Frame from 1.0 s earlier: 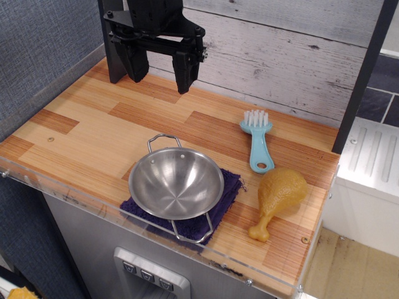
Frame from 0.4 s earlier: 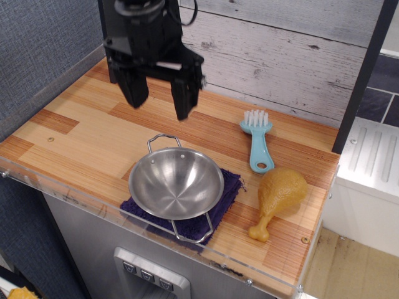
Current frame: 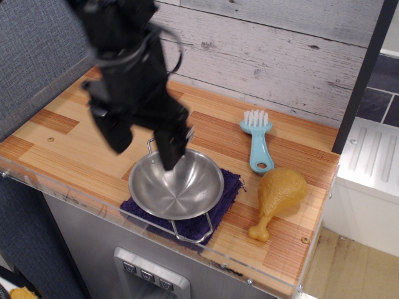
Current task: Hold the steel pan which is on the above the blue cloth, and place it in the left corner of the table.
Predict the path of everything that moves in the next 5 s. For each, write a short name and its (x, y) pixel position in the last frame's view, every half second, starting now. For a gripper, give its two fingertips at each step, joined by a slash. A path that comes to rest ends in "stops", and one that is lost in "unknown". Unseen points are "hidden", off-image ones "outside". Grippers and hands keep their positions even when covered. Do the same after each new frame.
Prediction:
steel pan: (176, 184) (176, 184) (180, 185) (188, 187) (192, 189) (197, 191) (203, 173) (189, 121) (123, 98) (122, 95) (122, 95)
black robot gripper: (120, 152)/(169, 169) (110, 184)/(159, 202) (119, 190)/(167, 205) (134, 188)/(180, 204) (137, 191)/(175, 205) (144, 194)/(164, 202) (155, 165)/(165, 170) (144, 111)/(153, 115) (81, 95)/(91, 98) (84, 94)/(92, 97) (77, 85)/(94, 87)

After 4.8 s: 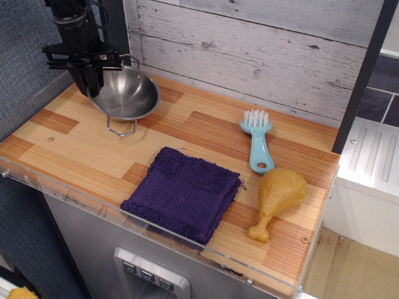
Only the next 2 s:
black robot gripper: (86, 95)/(94, 97) (64, 69)/(93, 71) (80, 50)/(124, 51) (146, 48)/(192, 52) (170, 67)/(214, 75)

